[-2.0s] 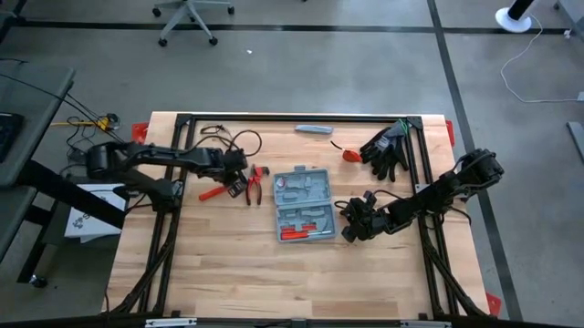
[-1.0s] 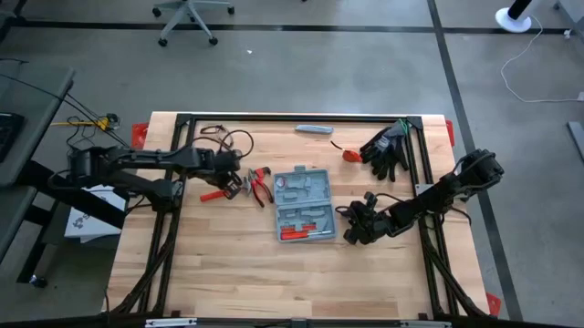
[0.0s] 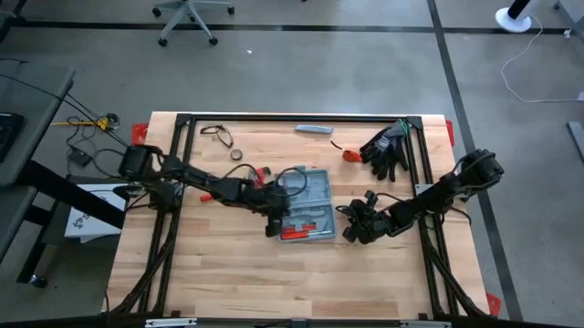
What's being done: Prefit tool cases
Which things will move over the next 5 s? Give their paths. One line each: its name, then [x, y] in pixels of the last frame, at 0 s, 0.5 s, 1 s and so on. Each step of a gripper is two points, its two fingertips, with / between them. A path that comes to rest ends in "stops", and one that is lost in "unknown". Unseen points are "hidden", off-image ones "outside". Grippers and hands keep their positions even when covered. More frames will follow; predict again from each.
robot's left gripper: [289, 213]/[289, 214] [290, 210]/[290, 210] [291, 209]/[291, 209] [278, 213]/[278, 213] [276, 211]/[276, 211] [276, 210]/[276, 210] [286, 213]/[286, 213] stops
robot's right gripper: [341, 210]/[341, 210] [341, 210]/[341, 210] [323, 211]/[323, 211] [304, 210]/[304, 210] [297, 210]/[297, 210] stops

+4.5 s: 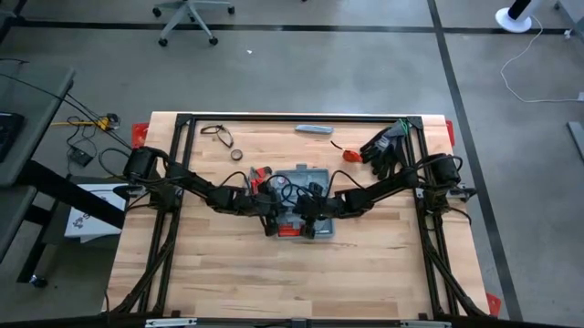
red-handled hammer: [227, 192] [227, 192] [227, 192] [227, 192] [227, 192] [227, 192] [227, 192] [227, 192] [232, 196] [254, 204] [292, 210]
robot's left gripper: [286, 209]/[286, 209] [286, 210]/[286, 210] [287, 210]/[287, 210] [280, 202]/[280, 202] [255, 189]/[255, 189] [236, 182]/[238, 186] [238, 180]/[241, 189] [240, 186]/[242, 190] [239, 187]/[240, 188] [267, 197]/[267, 198] [308, 208]/[309, 209]
robot's right gripper: [293, 211]/[293, 211] [294, 209]/[294, 209] [294, 209]/[294, 209] [297, 209]/[297, 209] [316, 203]/[316, 203] [326, 203]/[326, 203] [328, 204]/[328, 204] [328, 203]/[328, 203] [331, 205]/[331, 205] [335, 199]/[335, 199] [340, 188]/[340, 188]

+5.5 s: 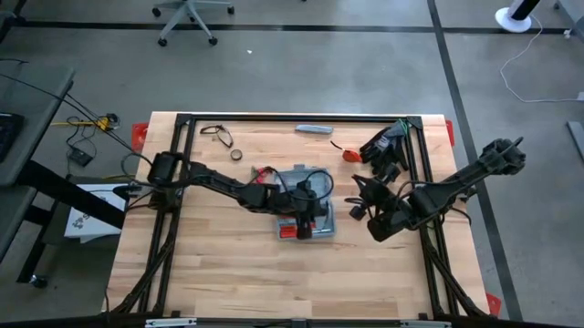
robot's left gripper: [324, 211]/[324, 213] [321, 213]/[322, 215] [321, 212]/[321, 216] [317, 211]/[317, 215] [291, 213]/[291, 217] [282, 209]/[282, 213] [288, 209]/[289, 213] [292, 215]/[292, 218] [293, 216]/[293, 219] [287, 196]/[287, 200] [271, 183]/[271, 186]
robot's right gripper: [354, 175]/[354, 175] [354, 176]/[354, 176] [354, 178]/[354, 178] [343, 190]/[343, 190] [316, 212]/[316, 212] [313, 214]/[313, 214] [314, 210]/[314, 210] [308, 217]/[308, 217] [308, 215]/[308, 215] [319, 199]/[319, 199] [326, 195]/[326, 195]

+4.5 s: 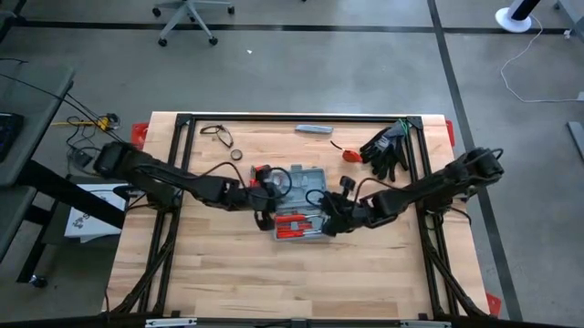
robot's left gripper: [287, 196]/[287, 200] [271, 183]/[271, 186] [266, 184]/[267, 187] [267, 187]/[269, 190] [269, 191]/[270, 194] [278, 182]/[279, 185] [277, 169]/[278, 172] [276, 164]/[277, 167] [275, 162]/[276, 165] [280, 165]/[281, 167] [291, 175]/[292, 177]
robot's right gripper: [319, 199]/[319, 199] [326, 195]/[326, 195] [326, 197]/[326, 197] [321, 202]/[321, 202] [310, 212]/[310, 212] [336, 174]/[336, 174] [374, 153]/[374, 153] [370, 160]/[370, 160] [367, 166]/[367, 166] [363, 172]/[363, 172] [363, 172]/[363, 172]

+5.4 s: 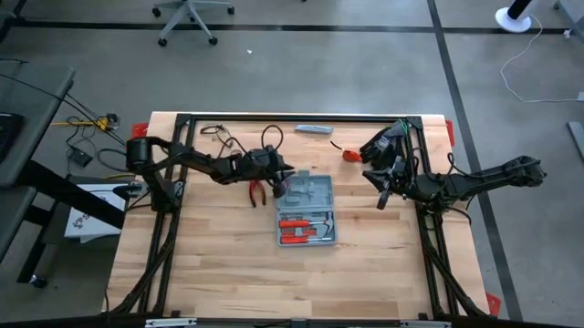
robot's left gripper: [294, 169]/[295, 172] [271, 148]/[272, 151] [265, 148]/[267, 153] [257, 148]/[261, 154] [259, 154]/[262, 159] [255, 158]/[259, 163] [259, 162]/[262, 167] [258, 166]/[261, 171] [259, 169]/[261, 174] [260, 174]/[261, 176] [262, 172]/[263, 174]

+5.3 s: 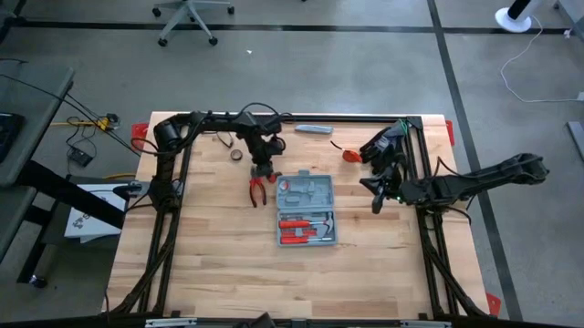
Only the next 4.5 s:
grey plastic tool case: [307, 210] [307, 210] [308, 213] [308, 214] [308, 215] [308, 215] [308, 216] [311, 226] stops
red-handled hammer: [306, 223] [307, 224] [308, 227] [308, 228] [308, 230] [307, 229] [307, 229] [312, 239] stops
robot's left gripper: [269, 175]/[269, 176] [270, 171]/[270, 171] [279, 181]/[279, 181] [287, 190]/[287, 190] [284, 188]/[284, 188] [280, 171]/[280, 171] [285, 175]/[285, 175] [284, 191]/[284, 191] [269, 175]/[269, 175] [279, 171]/[279, 171]
robot's right gripper: [360, 181]/[360, 181] [355, 182]/[355, 182] [343, 193]/[343, 193] [326, 203]/[326, 203] [327, 205]/[327, 205] [322, 189]/[322, 189] [323, 168]/[323, 168] [322, 172]/[322, 172] [320, 177]/[320, 177] [320, 176]/[320, 176]

